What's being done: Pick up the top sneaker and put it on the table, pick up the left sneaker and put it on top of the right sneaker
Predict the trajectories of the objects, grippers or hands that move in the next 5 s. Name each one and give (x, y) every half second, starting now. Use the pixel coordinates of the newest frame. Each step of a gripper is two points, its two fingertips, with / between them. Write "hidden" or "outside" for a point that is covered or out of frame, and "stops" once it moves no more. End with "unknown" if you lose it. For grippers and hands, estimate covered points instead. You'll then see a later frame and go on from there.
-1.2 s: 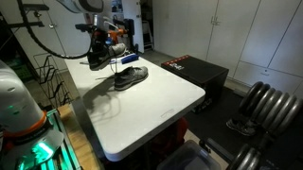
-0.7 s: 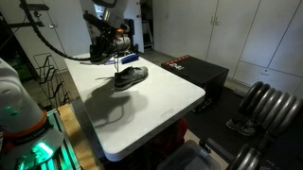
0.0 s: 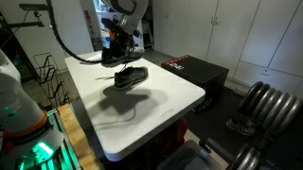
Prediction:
grey and black sneaker: (122, 55) (127, 60) (131, 60) (132, 62) stops
gripper: (111, 62)/(110, 61) (117, 68)/(116, 67) (122, 67)/(121, 66) (125, 69)/(124, 68) (127, 69)/(123, 65) (129, 68)/(123, 63) (131, 67)/(123, 61) (131, 63)/(124, 57) (132, 58)/(124, 53) (130, 52)/(123, 47) (130, 42)/(125, 41)

